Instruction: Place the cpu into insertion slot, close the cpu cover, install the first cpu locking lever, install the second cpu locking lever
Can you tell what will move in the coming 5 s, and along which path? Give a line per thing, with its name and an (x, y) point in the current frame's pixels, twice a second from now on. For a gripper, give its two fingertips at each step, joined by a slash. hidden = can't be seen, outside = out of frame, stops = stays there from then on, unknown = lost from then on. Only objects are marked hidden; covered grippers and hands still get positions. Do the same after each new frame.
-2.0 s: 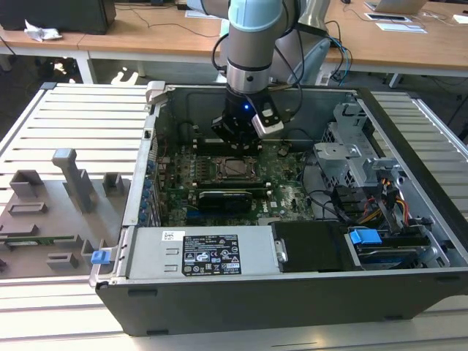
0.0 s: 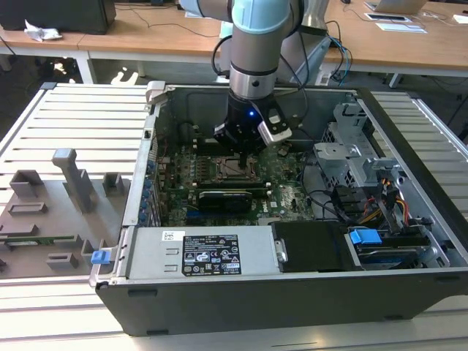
gripper: (243, 165)/(242, 165) (243, 165)/(243, 165) (243, 163)/(243, 163) (243, 161)/(243, 161) (244, 156)/(244, 156) (244, 154)/(244, 154) (245, 151)/(244, 151) stops

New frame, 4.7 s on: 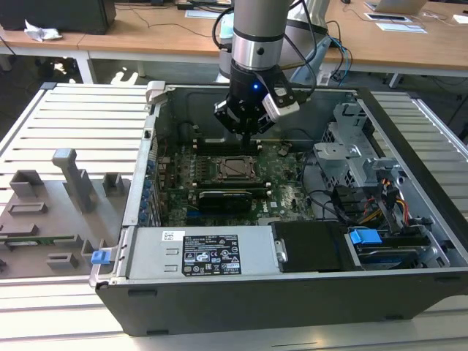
gripper: (245, 148)/(245, 148) (245, 149)/(245, 149) (245, 152)/(245, 152) (246, 154)/(245, 154) (246, 156)/(246, 156) (247, 159)/(246, 159) (247, 161)/(246, 161) (246, 164)/(246, 164) stops

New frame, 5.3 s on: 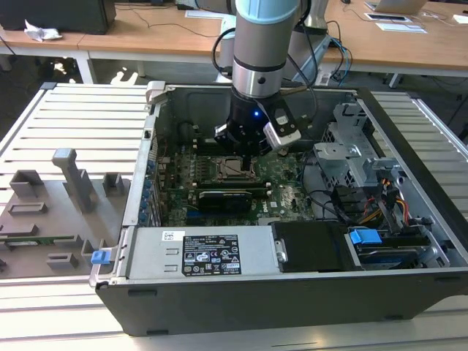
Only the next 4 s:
gripper: (246, 169)/(245, 169) (246, 173)/(246, 173) (247, 178)/(246, 178) (247, 178)/(246, 178) (245, 176)/(245, 176) (239, 177)/(238, 177) (226, 180)/(226, 180) (218, 182)/(218, 182) (210, 181)/(210, 181)

